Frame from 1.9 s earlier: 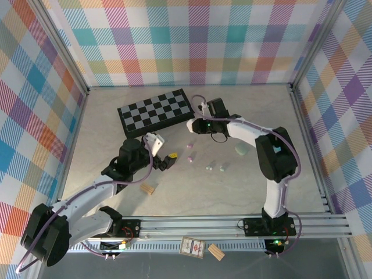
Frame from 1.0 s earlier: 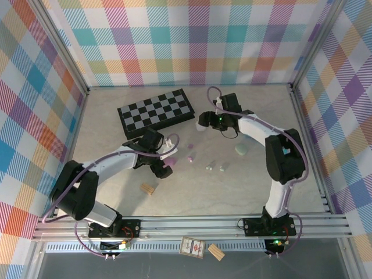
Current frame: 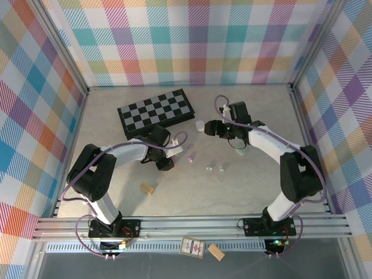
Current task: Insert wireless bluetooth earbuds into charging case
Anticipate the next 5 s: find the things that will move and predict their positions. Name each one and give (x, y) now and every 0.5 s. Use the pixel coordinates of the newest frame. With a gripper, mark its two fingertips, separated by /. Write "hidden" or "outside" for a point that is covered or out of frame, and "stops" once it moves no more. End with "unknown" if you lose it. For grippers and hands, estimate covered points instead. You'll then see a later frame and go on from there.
purple earbud charging case: (170, 161) (181, 152) (185, 151) (186, 151) (189, 146) (192, 141) (194, 138) (194, 137) (194, 138) (193, 139) (192, 141)
robot's left gripper: (169, 159)/(172, 165) (181, 149)/(183, 156) (187, 148)/(189, 155) (187, 149)/(189, 156) (183, 143)/(189, 160) (185, 134)/(192, 150) (191, 132)/(195, 146) (193, 134)/(196, 146) (195, 136)/(197, 146) stops
robot's right gripper: (208, 126)/(219, 128) (203, 137)/(211, 140) (191, 146)/(198, 150) (186, 148)/(191, 151) (190, 145)/(192, 146) (197, 134)/(197, 137) stops

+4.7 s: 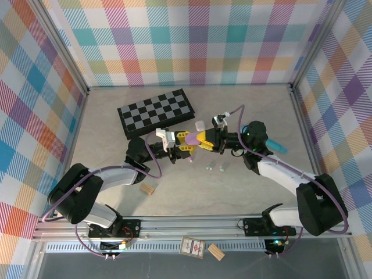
purple earbud charging case: (193, 139) (192, 143) (191, 147) (190, 150) (189, 151) (189, 151) (185, 151) (181, 150) (179, 149) stops
robot's left gripper: (195, 138)/(197, 146) (195, 140)/(197, 147) (193, 146)/(194, 153) (192, 150)/(194, 157) (191, 151)/(192, 158) (191, 152)/(192, 159) (188, 154)/(190, 161) (180, 151)/(182, 157) stops
robot's right gripper: (198, 134)/(197, 136) (198, 135)/(198, 139) (203, 136)/(212, 131) (198, 156)/(205, 136) (195, 150)/(203, 130) (195, 139)/(206, 120) (199, 130)/(212, 113) (203, 126)/(216, 126) (188, 144)/(198, 145) (181, 151)/(191, 150) (183, 154)/(191, 152)

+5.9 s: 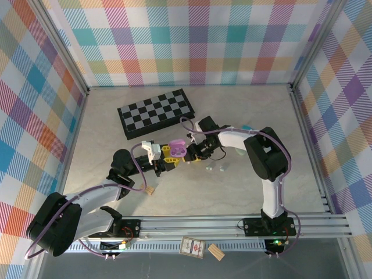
purple earbud charging case: (178, 148) (178, 148) (178, 149) (177, 149) (178, 148) (182, 142) (187, 142) (188, 142) (188, 142) hidden hidden
purple earbud: (189, 161) (189, 161) (192, 161) (200, 161) hidden hidden hidden hidden hidden hidden hidden
robot's left gripper: (179, 150)/(181, 157) (179, 150)/(181, 157) (179, 150)/(181, 157) (178, 151)/(180, 158) (179, 150)/(181, 156) (183, 143)/(186, 149) (188, 144)/(191, 149) (188, 144)/(192, 149) (188, 143)/(191, 149) (188, 143)/(191, 149) (185, 141)/(188, 146)
robot's right gripper: (184, 159)/(191, 157) (186, 159)/(191, 158) (188, 158)/(191, 158) (202, 153)/(206, 154) (213, 146)/(217, 147) (211, 140)/(215, 142) (195, 136)/(198, 136) (187, 138)/(191, 138) (185, 138)/(189, 139) (183, 137)/(191, 138) (198, 136)/(208, 137)

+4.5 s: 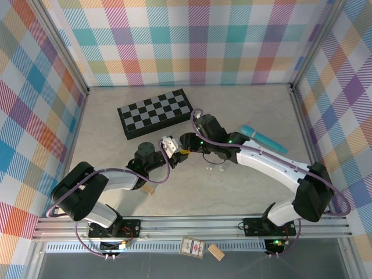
robot's left gripper: (188, 143)/(191, 148) (185, 141)/(188, 146) (178, 142)/(182, 148) (176, 146)/(180, 151) (176, 147)/(180, 153) stops
robot's right gripper: (183, 137)/(191, 138) (198, 136)/(208, 137) (203, 136)/(212, 140) (192, 137)/(199, 141) (189, 138)/(194, 141) (189, 139)/(192, 141) (190, 141)/(193, 141) (190, 140)/(194, 141) (184, 140)/(191, 141) (179, 143)/(185, 142) (178, 146)/(184, 144)

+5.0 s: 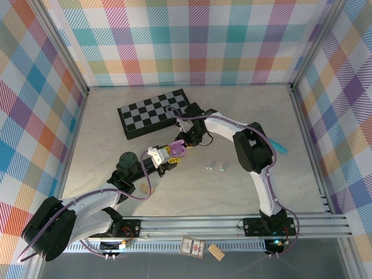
purple earbud: hidden hidden hidden hidden hidden hidden (180, 158) (182, 159) (186, 163) stops
robot's right gripper: (178, 146)/(184, 144) (175, 142)/(183, 140) (169, 149)/(176, 147) (177, 159)/(183, 157) (181, 157)/(187, 155) (174, 149)/(181, 146) (175, 151)/(182, 149) (178, 154)/(185, 151) (186, 157)/(193, 153) (186, 154)/(195, 150) (193, 147)/(206, 141)

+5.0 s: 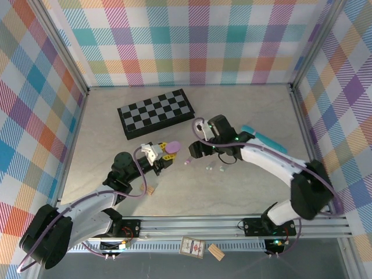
purple earbud charging case: (173, 148) (174, 148) (175, 149) (175, 149) (174, 148) (174, 147) (169, 142) (161, 134) (157, 130) stops
purple earbud: hidden hidden hidden hidden hidden (178, 149) (174, 144) (166, 135) (163, 131) stops
robot's left gripper: (172, 146)/(175, 152) (174, 147)/(178, 153) (175, 149)/(178, 155) (175, 149)/(179, 155) (175, 149)/(178, 155) (175, 149)/(178, 155) (172, 144)/(176, 150) (159, 134)/(164, 139) (157, 132)/(162, 136) stops
robot's right gripper: (193, 146)/(206, 140) (184, 152)/(193, 134) (182, 146)/(192, 128) (181, 147)/(190, 127) (181, 147)/(189, 127) (181, 135)/(193, 115) (181, 136)/(194, 116) (197, 139)/(210, 143) (186, 153)/(194, 159) (184, 152)/(190, 158) (186, 148)/(194, 152)

